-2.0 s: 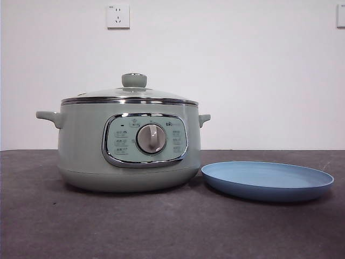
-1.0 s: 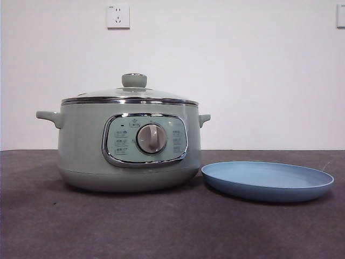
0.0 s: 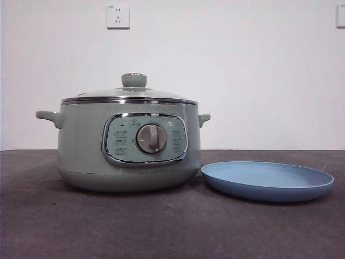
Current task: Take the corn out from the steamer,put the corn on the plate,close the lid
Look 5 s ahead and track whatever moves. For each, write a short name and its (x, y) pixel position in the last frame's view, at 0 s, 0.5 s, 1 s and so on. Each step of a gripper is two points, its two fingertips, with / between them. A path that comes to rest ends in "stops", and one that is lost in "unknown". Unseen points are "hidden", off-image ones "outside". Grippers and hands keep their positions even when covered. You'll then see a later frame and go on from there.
glass lid with knob: (129, 92) (129, 92) (129, 92) (129, 92) (129, 92) (129, 92) (129, 92) (129, 91) (133, 70) (114, 23) hidden
left gripper: outside outside (44, 22)/(70, 1) (92, 49)/(123, 29) (115, 77)/(146, 67) (125, 87)/(152, 84) (132, 86)/(151, 84) (132, 85)/(151, 84) (133, 59)/(153, 57) (116, 11)/(137, 8) outside
right gripper: outside (297, 0)/(314, 8) (298, 0)/(315, 9) (298, 0)/(315, 9) (298, 0)/(315, 9) (298, 0)/(315, 9) (298, 0)/(315, 9) (298, 0)/(315, 9) (298, 0)/(315, 9) (263, 2)/(285, 16) (185, 14)/(222, 47)

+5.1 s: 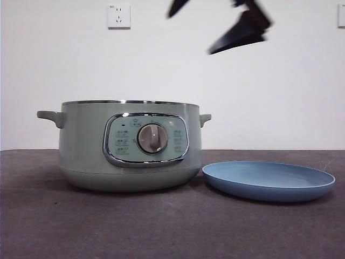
glass lid with knob: hidden hidden hidden hidden hidden hidden hidden hidden (103, 3) (112, 20) (128, 53)
yellow corn cob: hidden hidden hidden hidden (190, 41) (259, 94) (272, 156) (273, 172) stops
right gripper: (169, 17)/(209, 53) (116, 71)/(161, 88) (113, 133)/(155, 137) (121, 114)/(151, 114) (167, 42)/(192, 35) (234, 96)/(256, 89) (246, 154)/(268, 151) (246, 170)/(272, 167) (271, 58)/(305, 68) outside outside

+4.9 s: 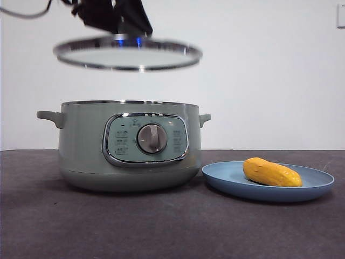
glass lid with knob: (128, 50) (131, 69) (130, 89) (129, 90) stops
left gripper: (130, 36)/(151, 33) (133, 58)/(153, 56) (134, 81)/(153, 80) (132, 84)/(151, 83) (131, 85)/(150, 84) (126, 86)/(152, 84) (118, 53)/(145, 48) outside outside outside outside

